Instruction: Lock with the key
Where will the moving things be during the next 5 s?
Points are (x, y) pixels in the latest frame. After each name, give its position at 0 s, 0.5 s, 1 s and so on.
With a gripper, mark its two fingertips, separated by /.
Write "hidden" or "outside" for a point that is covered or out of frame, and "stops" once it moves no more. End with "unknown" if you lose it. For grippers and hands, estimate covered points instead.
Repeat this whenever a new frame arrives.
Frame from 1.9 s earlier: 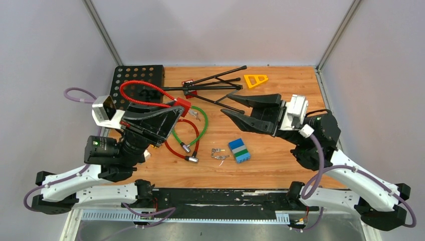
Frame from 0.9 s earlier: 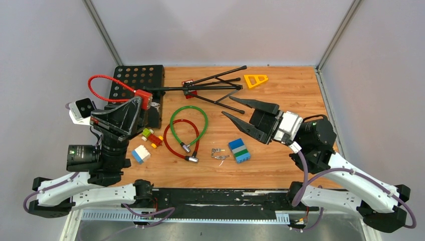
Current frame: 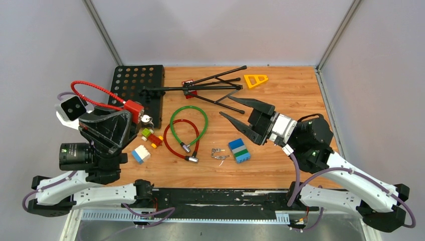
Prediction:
red cable padlock: (110, 101) (102, 112) (100, 107) (101, 105) (106, 105) (106, 106) (106, 106) (106, 105) (104, 106) (103, 106) (109, 107)
silver padlock keys: (147, 120) (142, 133) (141, 123) (142, 120) (148, 120) (146, 120) (143, 120) (142, 118) (142, 118) (142, 118) (149, 121)
robot's left gripper: (139, 106)/(135, 109) (134, 119)/(130, 123) (130, 110)/(127, 113) (132, 108)/(129, 111) (139, 108)/(136, 111) (138, 109)/(135, 112) (138, 109)/(135, 113) (138, 109)/(135, 112) (135, 108)/(133, 111) (135, 108)/(132, 111) (143, 110)/(141, 114)
robot's right gripper: (220, 111)/(227, 97) (218, 111)/(225, 97) (218, 112)/(224, 98) (204, 121)/(209, 106) (158, 142)/(161, 134) (149, 118)/(152, 110) (143, 125)/(144, 117) (142, 121)/(142, 117) (141, 115)/(142, 110) (141, 114)/(142, 109) (153, 120)/(154, 115)

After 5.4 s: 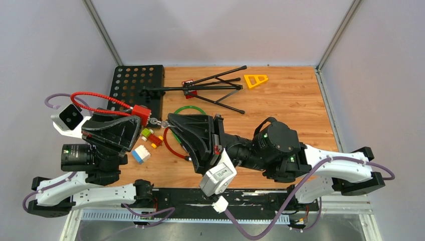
red cable padlock: (114, 108) (111, 107) (110, 107) (110, 107) (110, 107) (108, 107) (107, 107) (104, 106) (105, 113) (112, 137) (117, 158)
silver padlock keys: (158, 123) (153, 121) (151, 120) (151, 120) (147, 119) (145, 119) (144, 119) (142, 117) (147, 124) (161, 151) (170, 171)
robot's left gripper: (146, 110)/(143, 114) (142, 109)/(140, 113) (142, 109)/(140, 113) (142, 109)/(139, 113) (141, 109)/(139, 113) (139, 109)/(136, 113) (138, 109)/(136, 113) (135, 108)/(133, 111) (141, 115)/(139, 119) (157, 126)/(155, 131) (158, 165)/(155, 170)
robot's right gripper: (166, 120)/(167, 116) (163, 137)/(166, 126) (158, 142)/(161, 132) (143, 134)/(144, 128) (146, 122)/(148, 116) (145, 117)/(146, 112) (145, 117)/(146, 113) (142, 113)/(143, 110) (148, 119)/(148, 115) (161, 129)/(161, 125) (159, 134)/(159, 133)

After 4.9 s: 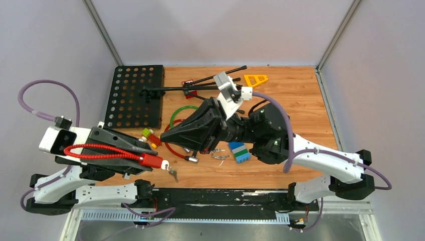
red cable padlock: (118, 156) (115, 163) (117, 191) (135, 200) (138, 196) (134, 205) (130, 214) (124, 219) stops
silver padlock keys: (171, 171) (167, 172) (164, 182) (174, 181) (173, 169) (166, 179) (158, 189) (153, 195) (149, 198) stops
robot's left gripper: (157, 158)/(155, 164) (156, 167)/(153, 172) (157, 184)/(155, 189) (167, 188)/(167, 191) (168, 179)/(168, 182) (167, 187)/(168, 189) (152, 202)/(154, 203) (146, 208)/(147, 208) (141, 210)/(143, 210) stops
robot's right gripper: (160, 135)/(160, 134) (174, 132)/(174, 128) (185, 120)/(183, 113) (183, 142)/(178, 134) (193, 160)/(185, 147) (189, 162)/(179, 148) (174, 175)/(165, 162) (160, 190)/(153, 177) (153, 195)/(146, 182) (154, 199)/(146, 186) (153, 199)/(146, 186)

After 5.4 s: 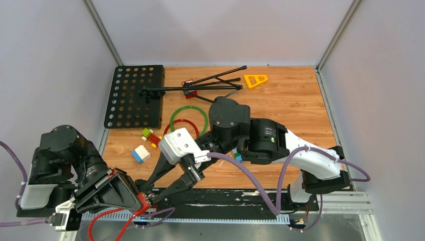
red cable padlock: (122, 220) (122, 220) (122, 220) (119, 189) (116, 156) (114, 127) (117, 122) (119, 117) (126, 110) (135, 103) (144, 96)
silver padlock keys: (151, 197) (150, 197) (148, 197) (149, 169) (150, 139) (152, 114) (155, 115) (158, 116) hidden hidden hidden
robot's left gripper: (144, 209)/(146, 210) (146, 209)/(147, 209) (144, 209)/(146, 210) (147, 207)/(149, 207) (144, 168)/(147, 172) (141, 110)/(143, 114) (129, 114)/(131, 118) (145, 115)/(146, 119) (167, 100)/(168, 102) (173, 95)/(174, 97) (176, 94)/(177, 97)
robot's right gripper: (152, 198)/(145, 185) (152, 198)/(145, 187) (149, 195)/(146, 190) (150, 191)/(149, 190) (143, 156)/(143, 154) (146, 136)/(147, 135) (165, 122)/(166, 120) (187, 103)/(191, 89) (171, 117)/(175, 106) (170, 107)/(175, 98) (176, 99)/(178, 95)

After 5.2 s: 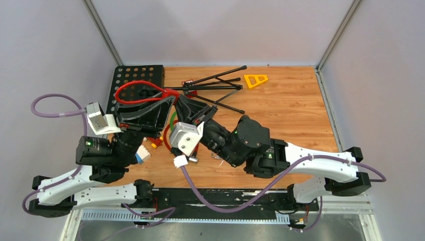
red cable padlock: (147, 93) (155, 107) (168, 124) (180, 156) (185, 160) (183, 146) (179, 131) (174, 116) (172, 110) (178, 125) (185, 143)
robot's left gripper: (176, 94)/(177, 96) (180, 99)/(181, 102) (195, 122)/(196, 126) (207, 152)/(206, 157) (208, 161)/(207, 166) (203, 135)/(203, 140) (200, 114)/(201, 118) (197, 108)/(198, 112) (196, 109)/(198, 112) (200, 119)/(202, 123) (209, 141)/(209, 147)
robot's right gripper: (176, 97)/(178, 94) (178, 93)/(179, 91) (183, 122)/(184, 120) (193, 155)/(192, 150) (201, 164)/(200, 160) (217, 139)/(219, 119) (205, 119)/(209, 108) (196, 118)/(200, 108) (194, 111)/(196, 109) (197, 117)/(198, 116) (203, 137)/(203, 134)

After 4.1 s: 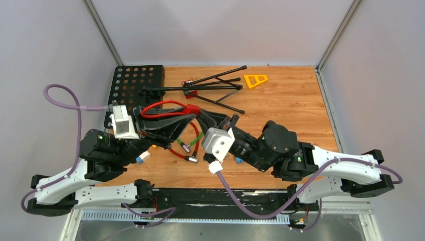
red cable padlock: (172, 110) (179, 128) (186, 147) (188, 140) (190, 133) (192, 127) (192, 122) (193, 121) (195, 123) (200, 127) (206, 131)
robot's left gripper: (196, 109)/(197, 113) (202, 123)/(203, 127) (210, 145)/(210, 151) (213, 163)/(211, 169) (216, 143)/(216, 150) (224, 126)/(226, 142) (213, 122)/(217, 140) (212, 119)/(216, 136) (216, 126)/(216, 126) (219, 128)/(219, 130) (227, 133)/(227, 135)
robot's right gripper: (195, 111)/(195, 110) (198, 120)/(198, 118) (205, 142)/(204, 139) (212, 163)/(210, 159) (213, 145)/(212, 140) (209, 133)/(209, 129) (214, 129)/(215, 125) (214, 128)/(214, 124) (213, 130)/(213, 126) (219, 133)/(221, 119) (226, 128)/(229, 111)

